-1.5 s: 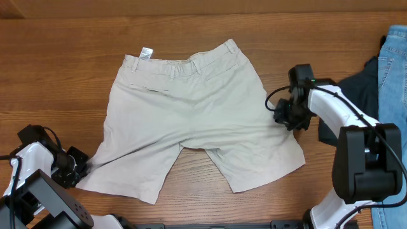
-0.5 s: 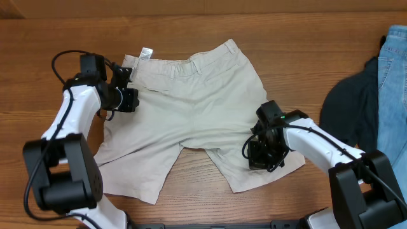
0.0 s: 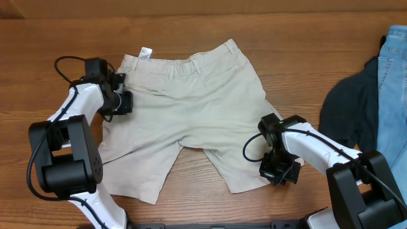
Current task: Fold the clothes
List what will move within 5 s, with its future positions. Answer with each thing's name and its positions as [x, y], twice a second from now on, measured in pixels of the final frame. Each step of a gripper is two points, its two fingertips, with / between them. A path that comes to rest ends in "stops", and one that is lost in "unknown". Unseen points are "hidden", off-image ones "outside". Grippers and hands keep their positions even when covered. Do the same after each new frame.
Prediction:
beige shorts: [188, 123] [184, 125] [181, 128] [178, 130] [176, 125] [122, 125] [122, 125] [134, 123] [141, 122] [143, 119] [147, 115]
robot's left gripper: [127, 108]/[127, 108] [108, 106]/[108, 106] [113, 94]/[116, 93] [177, 64]/[181, 67] [174, 72]/[174, 72] [96, 87]/[96, 87] [101, 85]/[101, 85] [106, 82]/[108, 81] [111, 74]/[118, 72] [111, 71]/[118, 69] [114, 71]/[123, 69]
robot's right gripper: [275, 185]/[275, 185] [239, 152]/[239, 152] [229, 122]/[229, 122] [218, 121]/[228, 125] [221, 111]/[229, 112] [225, 124]/[236, 129] [216, 105]/[216, 105] [247, 94]/[247, 94] [259, 74]/[264, 76] [217, 97]/[219, 97] [243, 75]/[254, 77]

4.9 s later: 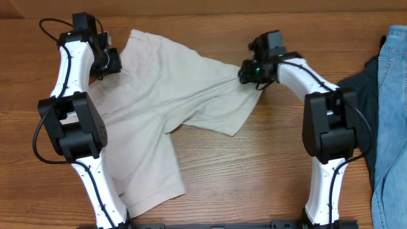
beige shorts: [146, 115] [152, 115] [158, 115] [162, 114] [162, 114] [162, 114] [171, 110] [179, 108] [181, 109] [181, 109] [155, 119]
robot's left gripper: [112, 71]/[120, 69] [118, 69]/[127, 66] [117, 69]/[127, 67] [117, 70]/[128, 68] [117, 70]/[128, 68] [116, 70]/[128, 68] [116, 71]/[128, 68] [116, 71]/[129, 68] [143, 48]/[143, 48] [131, 81]/[131, 81] [97, 106]/[97, 106]
robot's right gripper: [240, 75]/[247, 76] [228, 94]/[242, 95] [192, 173]/[196, 168] [195, 153]/[196, 151] [215, 145]/[223, 139] [183, 168]/[188, 160] [205, 145]/[205, 145] [239, 130]/[247, 124] [229, 101]/[252, 99] [225, 101]/[247, 100] [215, 81]/[220, 82]

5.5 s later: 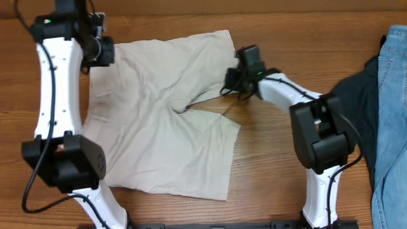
beige shorts: [160, 117] [170, 116] [180, 114] [182, 112] [171, 109] [167, 108] stops
robot's left gripper: [103, 61]/[109, 60] [118, 41]/[128, 42] [157, 60]/[159, 60] [145, 63]/[145, 63] [112, 47]/[125, 46] [54, 45]/[79, 41] [67, 166]/[98, 153] [98, 167]/[125, 154] [106, 167]/[131, 153] [92, 184]/[113, 157] [88, 182]/[103, 159]
robot's right gripper: [233, 82]/[233, 82] [246, 86]/[255, 88] [223, 87]/[229, 88] [241, 106]/[243, 106] [244, 96]/[259, 97] [259, 92]/[284, 93] [257, 105]/[289, 111] [252, 133]/[283, 141] [244, 165]/[271, 172] [238, 166]/[263, 172] [239, 169]/[264, 176]

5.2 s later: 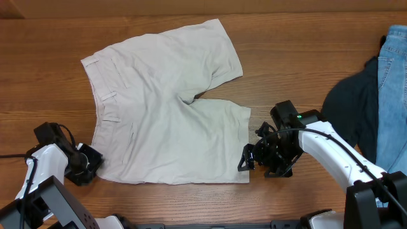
beige shorts: [167, 108] [167, 108] [167, 108] [171, 100] [173, 117] [159, 119] [151, 117] [147, 117] [144, 118] stops
robot's left gripper: [96, 174]/[102, 165] [99, 170]/[99, 169] [100, 169]/[101, 168] [100, 153]/[101, 152] [98, 164]/[99, 163] [65, 153]/[66, 152] [62, 137]/[62, 136] [44, 147]/[55, 137] [48, 145]/[54, 138] [62, 133]/[62, 133] [83, 144]/[83, 144]
robot's right gripper: [239, 170]/[265, 177] [235, 183]/[255, 190] [245, 181]/[246, 181] [268, 156]/[268, 156] [289, 159]/[289, 159] [244, 89]/[244, 89] [220, 66]/[220, 66] [206, 59]/[222, 62] [220, 91]/[229, 94] [204, 120]/[205, 120] [185, 128]/[185, 128]

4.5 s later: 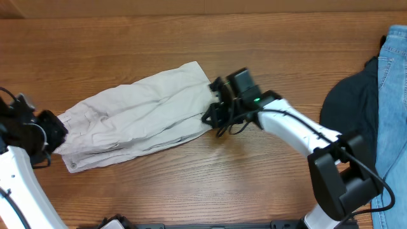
robot's left gripper: [62, 133]/[62, 133] [83, 144]/[83, 144] [83, 143]/[83, 143] [112, 132]/[112, 131] [117, 145]/[117, 145] [115, 146]/[116, 146] [123, 155]/[124, 154] [145, 154]/[149, 153] [127, 125]/[128, 125] [90, 89]/[94, 87] [109, 127]/[114, 125]
robot's right gripper: [204, 120]/[205, 120] [185, 128]/[185, 128] [170, 88]/[170, 88] [186, 124]/[186, 124] [180, 126]/[180, 126] [169, 88]/[170, 88] [190, 78]/[191, 78] [233, 84]/[233, 85] [231, 93]/[231, 93] [220, 103]/[221, 103] [186, 109]/[186, 109]

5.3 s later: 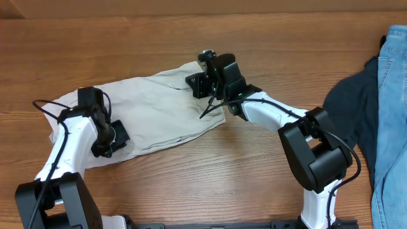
robot's left gripper: [118, 147]/[122, 145] [118, 149]/[124, 145] [118, 149]/[124, 145] [118, 150]/[124, 147] [118, 154]/[124, 151] [118, 153]/[123, 150] [127, 124]/[128, 124] [123, 142]/[123, 142] [121, 143]/[121, 143] [108, 139]/[109, 138] [109, 148]/[109, 147]
robot's right gripper: [187, 80]/[189, 80] [201, 77]/[211, 72] [189, 84]/[197, 77] [191, 79]/[191, 79] [200, 57]/[200, 57] [206, 79]/[214, 77] [153, 126]/[153, 126] [195, 115]/[195, 115] [219, 82]/[219, 82] [146, 104]/[147, 104] [153, 97]/[153, 97]

